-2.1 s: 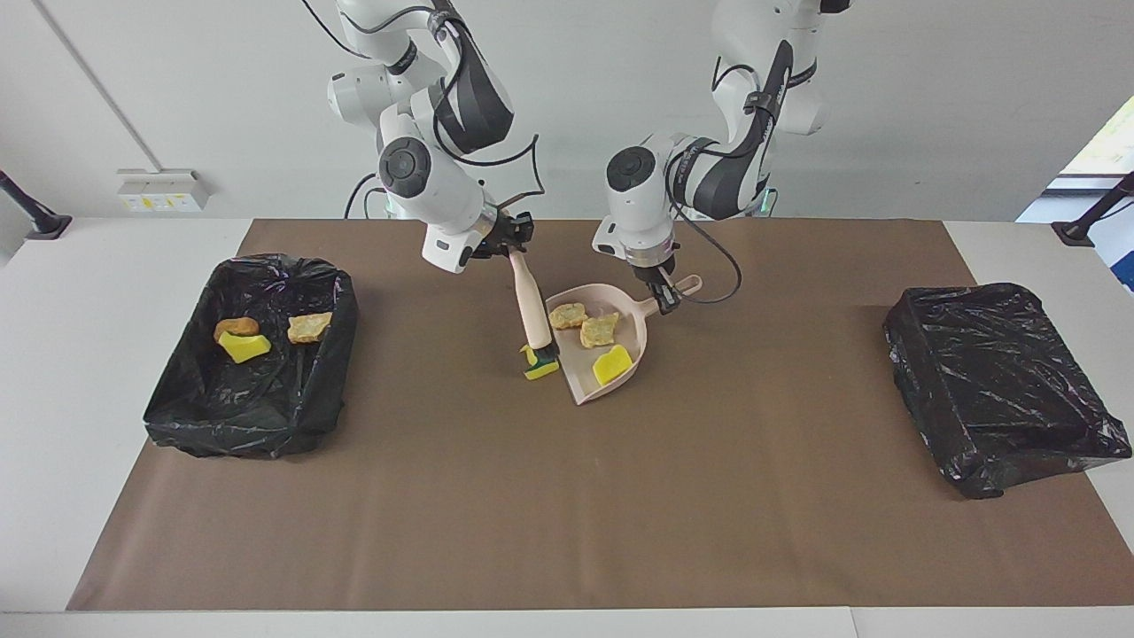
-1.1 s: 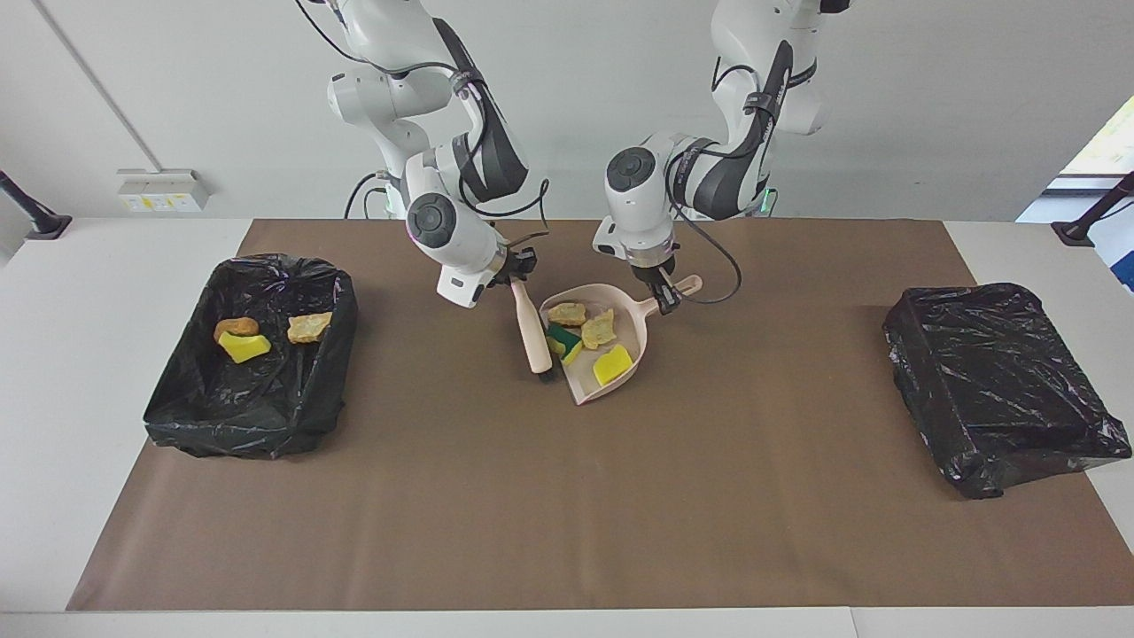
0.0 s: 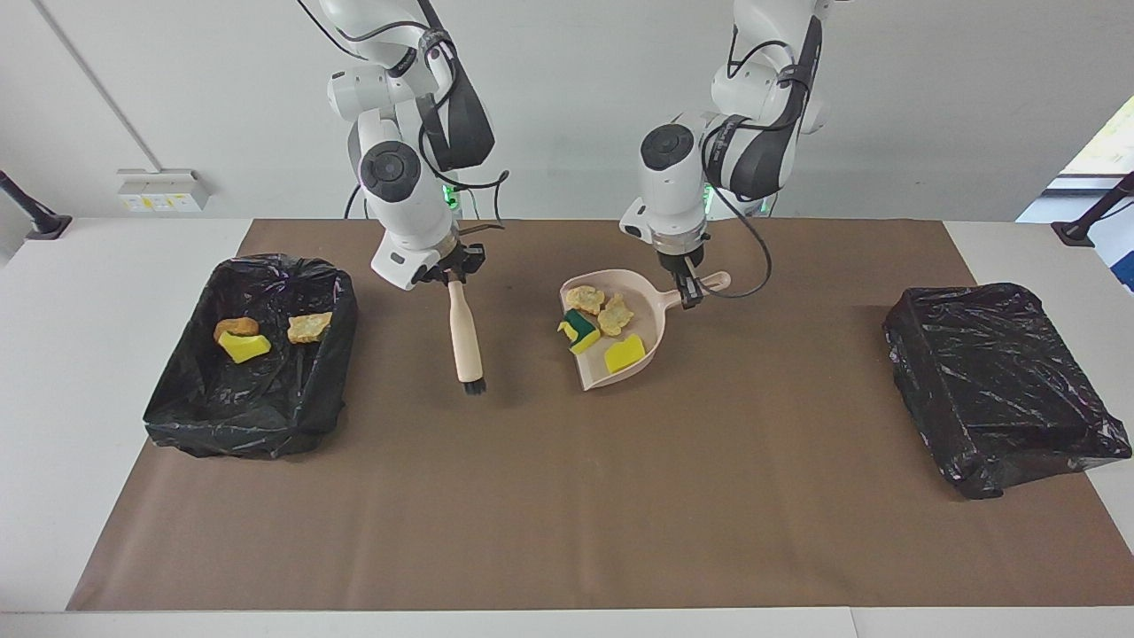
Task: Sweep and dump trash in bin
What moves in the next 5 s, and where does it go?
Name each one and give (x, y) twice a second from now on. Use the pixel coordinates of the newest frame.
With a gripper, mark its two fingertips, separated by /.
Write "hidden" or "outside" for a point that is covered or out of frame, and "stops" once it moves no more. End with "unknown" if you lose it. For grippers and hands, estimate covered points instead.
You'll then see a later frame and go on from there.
beige hand brush: (464, 333) (486, 327) (558, 298) (590, 292) stops
pink dustpan: (620, 324) (701, 287) (801, 255) (891, 250) (957, 280) (1012, 303) (1062, 324) (1078, 333) (1088, 331) (1082, 331) (979, 360)
green and yellow sponge: (579, 330) (651, 289) (746, 253) (842, 243) (921, 269) (973, 295) (1012, 322) (983, 349) (969, 347) (969, 347) hidden
yellow sponge: (624, 353) (704, 317) (810, 289) (914, 284) (985, 312) (1033, 331) (1072, 350) (1053, 376) (1033, 404) stops
toasted bread piece: (587, 299) (662, 258) (760, 220) (847, 218) (918, 248) (974, 267) (1022, 287) (1012, 314) (985, 340) (985, 340) hidden
toasted bread piece: (615, 315) (695, 277) (796, 243) (886, 243) (957, 275) (1014, 289) (1064, 304) (1057, 330) (1028, 358) (1028, 358) hidden
robot's left gripper: (682, 295)/(687, 308) (773, 260)/(779, 273) (884, 235)/(892, 249) (965, 239)/(977, 252) (1033, 273)/(1046, 285) (1130, 297)/outside outside outside outside outside (1083, 309)/(1098, 324)
robot's right gripper: (449, 283)/(463, 280) (473, 275)/(486, 274) (548, 249)/(561, 248) (581, 251)/(593, 251) (582, 256)/(594, 256) (575, 256)/(600, 255) (550, 279)/(596, 279) (469, 312)/(519, 316) (391, 314)/(445, 318) (339, 251)/(399, 260) (263, 225)/(323, 235)

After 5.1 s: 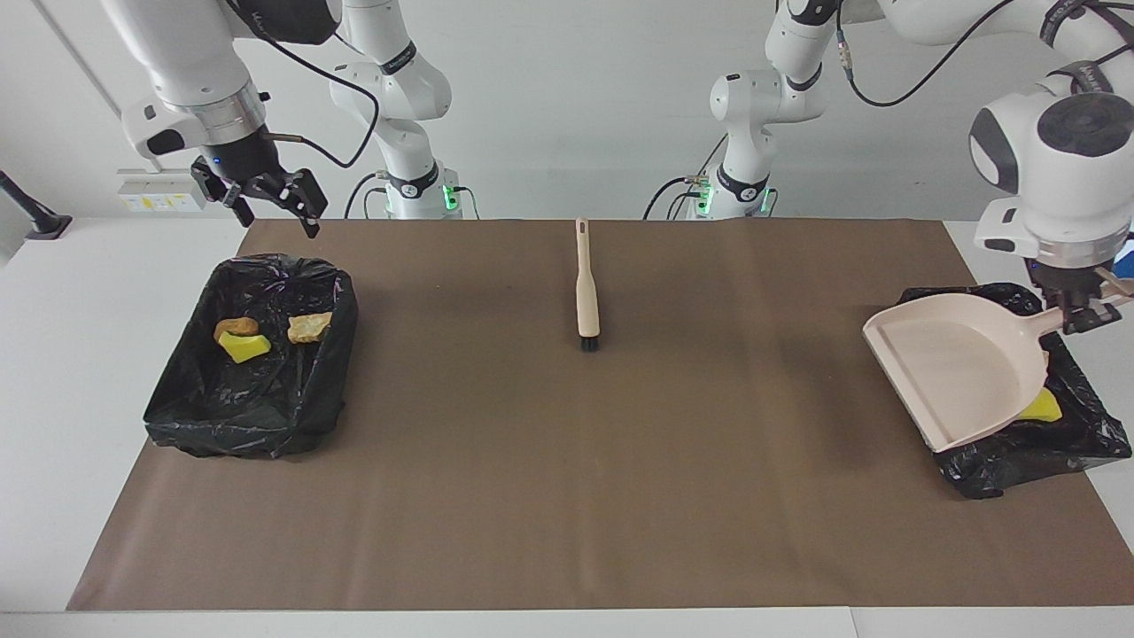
pink dustpan: (962, 365) (814, 400) (703, 422) (637, 441) (599, 452) (589, 453) stops
robot's left gripper: (1052, 315)/(1066, 330) (875, 338)/(891, 350) (728, 343)/(745, 350) (628, 366)/(645, 367) (583, 383)/(599, 382) (573, 381)/(589, 380) (565, 383)/(598, 381) (616, 351)/(671, 350) (761, 257)/(817, 257) (879, 204)/(940, 209) (912, 184)/(977, 189)
robot's right gripper: (251, 223)/(311, 233) (204, 215)/(264, 222) (204, 215)/(265, 220) (222, 218)/(284, 220) (223, 218)/(286, 220) stops

